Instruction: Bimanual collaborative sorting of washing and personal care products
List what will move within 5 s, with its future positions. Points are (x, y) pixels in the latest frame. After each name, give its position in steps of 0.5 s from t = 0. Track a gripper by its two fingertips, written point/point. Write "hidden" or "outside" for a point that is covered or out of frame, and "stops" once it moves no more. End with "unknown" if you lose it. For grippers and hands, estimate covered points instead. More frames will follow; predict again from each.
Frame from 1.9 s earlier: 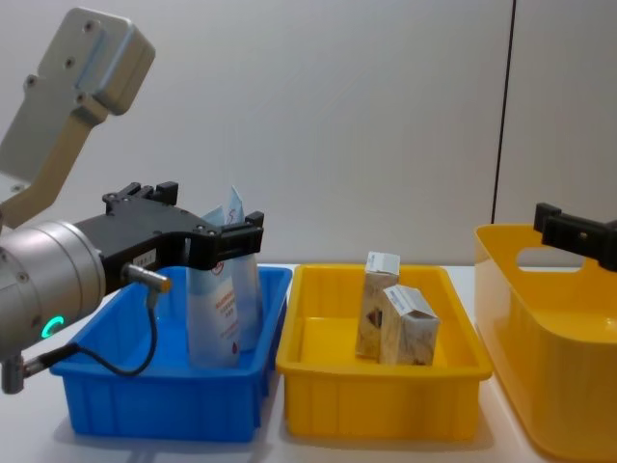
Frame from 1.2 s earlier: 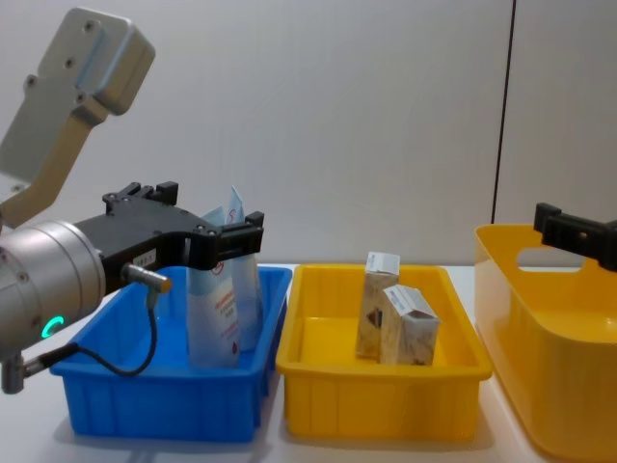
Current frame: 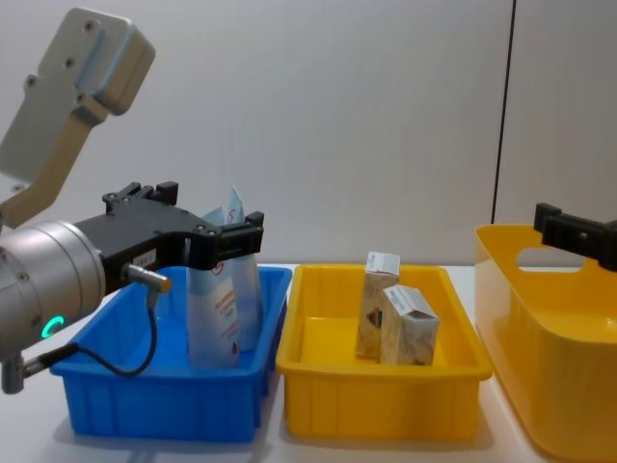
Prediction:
beige and white carton: (409, 336) (409, 336) (409, 336) (409, 336) (409, 336) (409, 336) (408, 335) (406, 333) (405, 323) (403, 313) (423, 215)
right gripper: (543, 218)/(615, 205) (518, 211)/(605, 199) (459, 211)/(545, 201) (405, 248)/(484, 240) (383, 283)/(457, 273) (371, 313)/(441, 299) (362, 327)/(426, 310) (367, 326)/(416, 311) (375, 312)/(414, 300) (384, 298)/(413, 288) (411, 193)/(439, 188)

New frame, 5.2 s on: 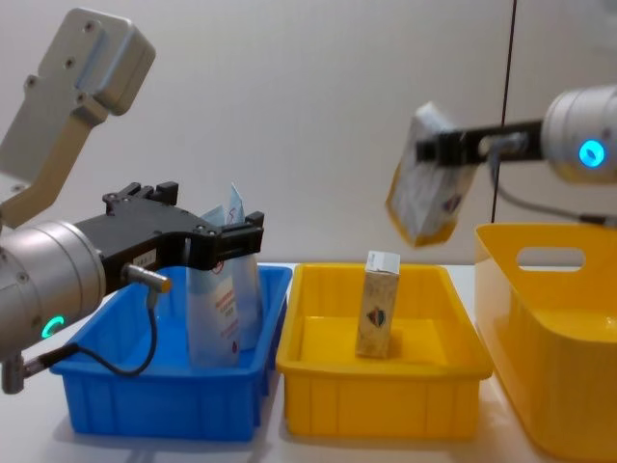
beige and white carton: (431, 176) (488, 181) (545, 186) (603, 190) (604, 241) (605, 292) (605, 322) stops
left gripper: (170, 192)/(256, 228) (170, 192)/(256, 228) (170, 192)/(256, 228) (170, 192)/(256, 228) (169, 193)/(256, 229) (169, 195)/(255, 230) (165, 207)/(250, 240) (155, 224)/(236, 255) (149, 228)/(226, 259) (147, 229)/(221, 260) (158, 239)/(232, 269)
right gripper: (421, 151)/(449, 148) (481, 157)/(505, 153) (540, 162)/(561, 159) (600, 167)/(615, 165) (591, 170)/(615, 168) (583, 173)/(615, 170) (577, 175)/(615, 172) stops

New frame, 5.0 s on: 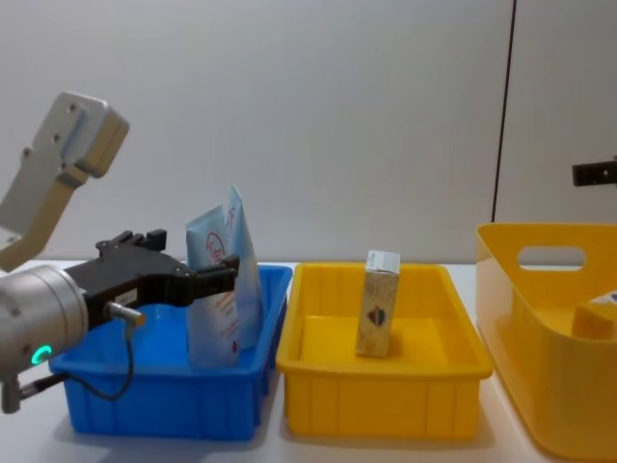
blue and white cleanser tube: (212, 291) (212, 291) (212, 291) (214, 291) (216, 291) (217, 291) (217, 291) (217, 291) (218, 291) (212, 287) (168, 251)
left gripper: (158, 239)/(232, 269) (178, 244)/(252, 270) (190, 246)/(251, 268) (204, 251)/(242, 265) (216, 256)/(232, 262) (218, 257)/(230, 261) (218, 257)/(230, 261) (218, 257)/(230, 261) (219, 256)/(231, 260) (215, 250)/(228, 255) (170, 207)/(183, 211)

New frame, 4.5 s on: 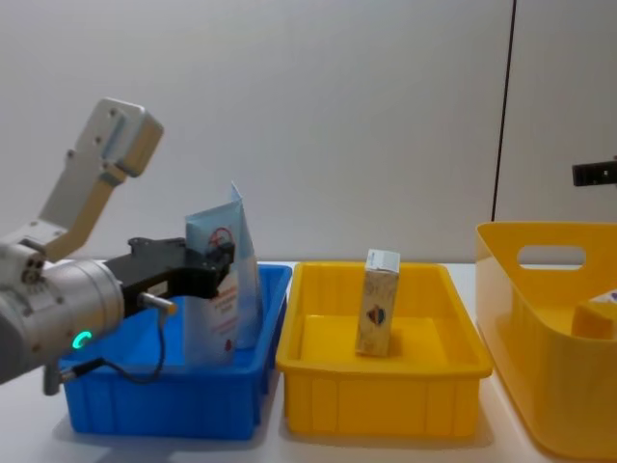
blue and white cleanser tube: (212, 287) (168, 251) (160, 198) (205, 118) (264, 72) (296, 56) (308, 55) (308, 63) (307, 71) (310, 71) (317, 69)
left gripper: (215, 250)/(228, 255) (170, 207)/(183, 211) (159, 150)/(173, 153) (201, 73)/(214, 74) (257, 27)/(271, 27) (290, 9)/(303, 10) (303, 5)/(316, 6) (303, 11)/(317, 12) (303, 16)/(317, 18) (307, 14)/(321, 16) (315, 10)/(328, 12)
right gripper: (577, 175)/(615, 172) (577, 175)/(615, 172) (568, 169)/(615, 164) (546, 153)/(615, 145) (487, 136)/(555, 115) (426, 142)/(484, 108) (386, 149)/(437, 105) (359, 155)/(407, 105) (334, 162)/(378, 105) (313, 163)/(357, 109) (293, 162)/(335, 109)

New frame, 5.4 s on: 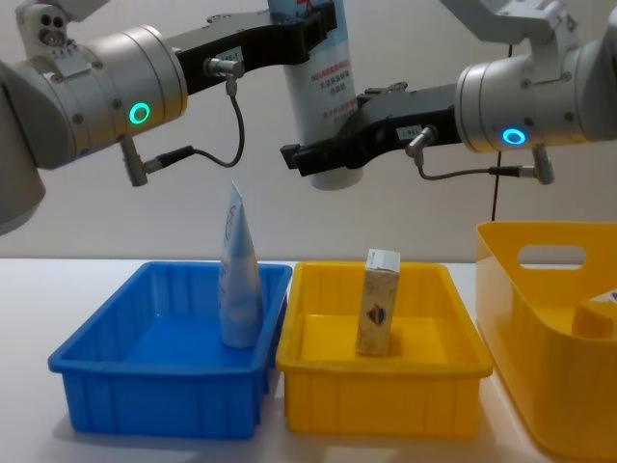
blue and white cleanser tube: (318, 76) (317, 76) (317, 76) (317, 76) (317, 76) (318, 77) (319, 78) (328, 73) (349, 60) (431, 37) (503, 37)
left gripper: (316, 15)/(330, 17) (315, 17)/(329, 19) (315, 18)/(329, 20) (315, 19)/(329, 21) (315, 19)/(329, 21) (315, 19)/(329, 21) (315, 19)/(330, 21) (306, 18)/(337, 21) (284, 15)/(354, 22) (279, 14)/(358, 22) (279, 14)/(358, 22)
right gripper: (287, 156)/(328, 105) (292, 147)/(322, 109) (295, 142)/(320, 112) (298, 139)/(319, 115) (298, 139)/(319, 115) (299, 139)/(320, 115) (299, 140)/(321, 116) (310, 134)/(332, 110) (336, 118)/(358, 96) (417, 91)/(440, 72) (489, 87)/(513, 70)

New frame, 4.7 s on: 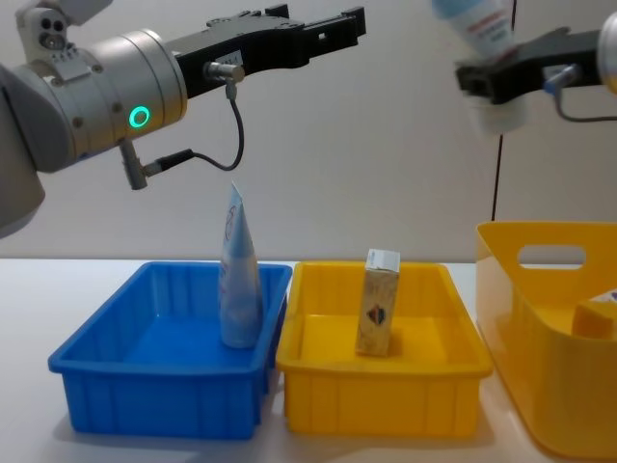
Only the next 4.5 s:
blue and white cleanser tube: (476, 26) (526, 47) (540, 104) (565, 179) (586, 204) (588, 233) hidden hidden hidden hidden
right gripper: (462, 77)/(485, 60) (513, 96)/(537, 79) (536, 149)/(559, 132) (565, 220)/(586, 200) (588, 245)/(609, 225) (596, 255)/(615, 231) (591, 261)/(615, 229) stops

